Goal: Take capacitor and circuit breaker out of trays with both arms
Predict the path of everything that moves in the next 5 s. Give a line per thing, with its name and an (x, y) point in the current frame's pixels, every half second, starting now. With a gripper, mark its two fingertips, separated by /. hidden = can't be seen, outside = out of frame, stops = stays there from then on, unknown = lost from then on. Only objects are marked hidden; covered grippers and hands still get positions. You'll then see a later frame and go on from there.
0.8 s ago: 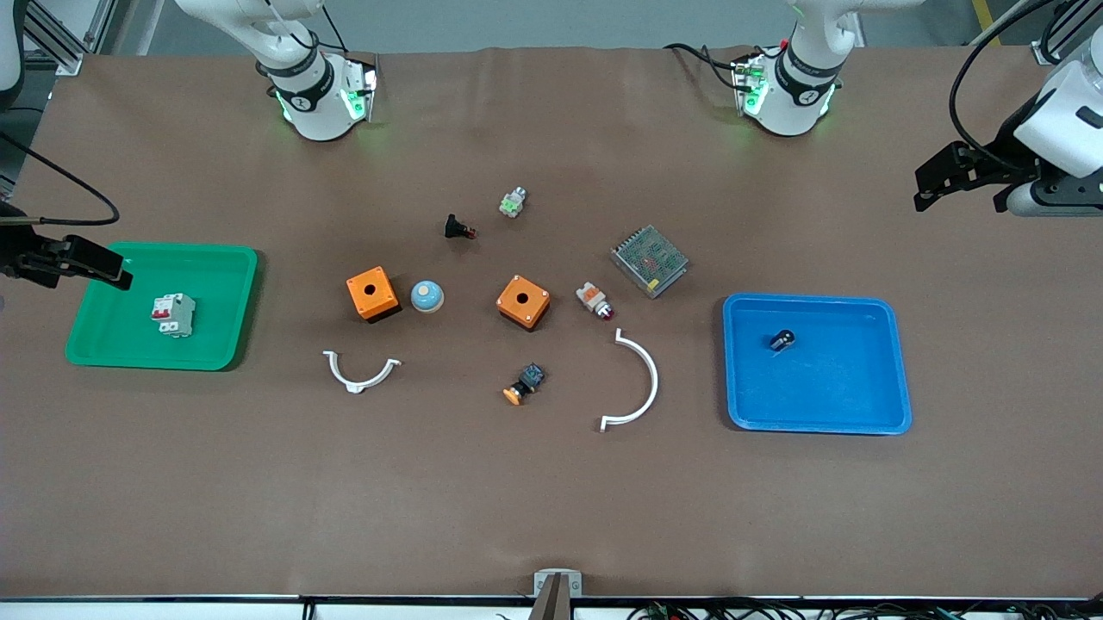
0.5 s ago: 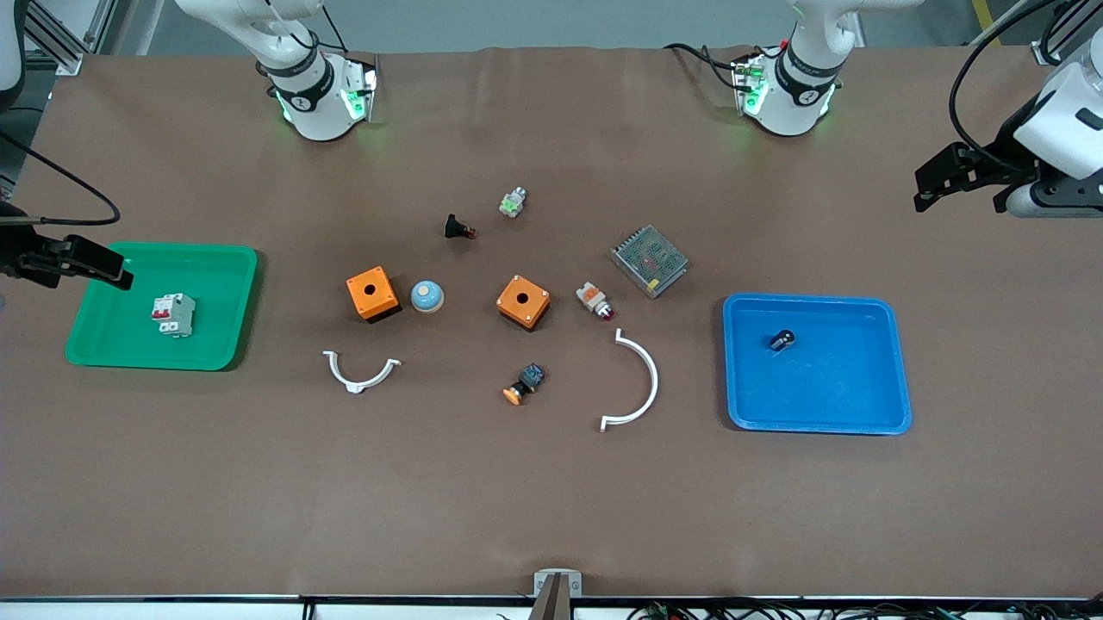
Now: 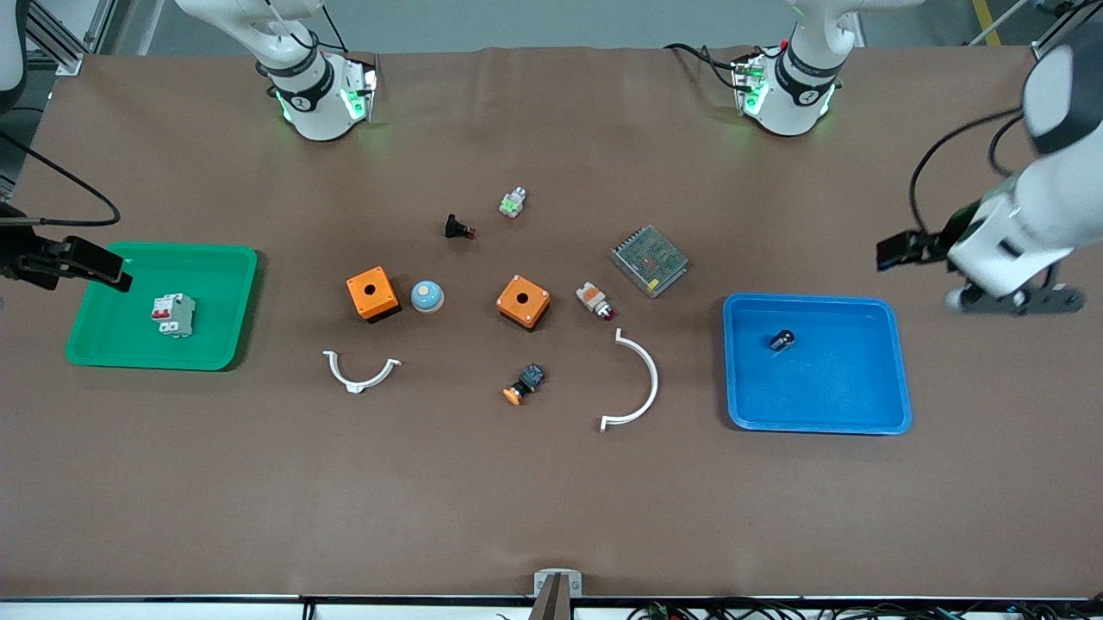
white and red circuit breaker: (172, 313) (172, 313) (172, 313) (172, 313) (172, 313) (171, 314) (165, 316) (159, 318) (181, 330) (247, 359) (356, 367)
small black capacitor: (782, 339) (782, 339) (782, 339) (782, 339) hidden hidden hidden hidden hidden (615, 375) (615, 375)
robot's left gripper: (881, 264)/(946, 265) (806, 329)/(857, 328) (773, 338)/(810, 335) (764, 343)/(793, 341) (765, 341)/(781, 340) (743, 348)/(761, 348) (633, 353)/(651, 350) (606, 370)/(622, 367) (596, 382)/(631, 376) (659, 399)/(710, 384) (830, 363)/(891, 345)
robot's right gripper: (59, 283)/(126, 285) (69, 331)/(129, 332) (88, 340)/(145, 332) (84, 333)/(134, 321) (116, 330)/(161, 318) (128, 318)/(172, 307) (145, 317)/(186, 306) (158, 312)/(176, 307) (132, 331)/(152, 325) (203, 366)/(225, 359) (363, 352)/(384, 351)

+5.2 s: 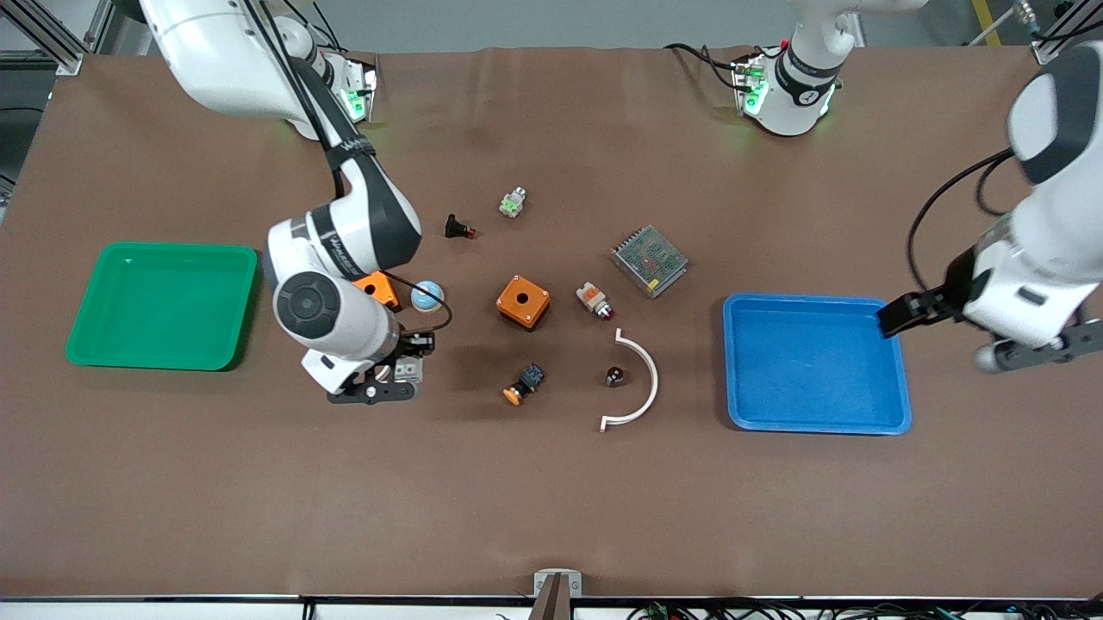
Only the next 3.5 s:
white and red circuit breaker: (407, 367) (434, 377) stops
robot's left gripper: (883, 333)/(947, 318) (949, 267)/(1021, 258) (929, 219)/(1001, 212) (920, 215)/(991, 209) (912, 217)/(984, 211) stops
robot's right gripper: (396, 353)/(418, 352) (421, 364)/(441, 363) (422, 372)/(443, 370) (404, 380)/(452, 376) (300, 380)/(360, 381) (112, 344)/(182, 342) (86, 301)/(155, 295) (81, 298)/(150, 292)

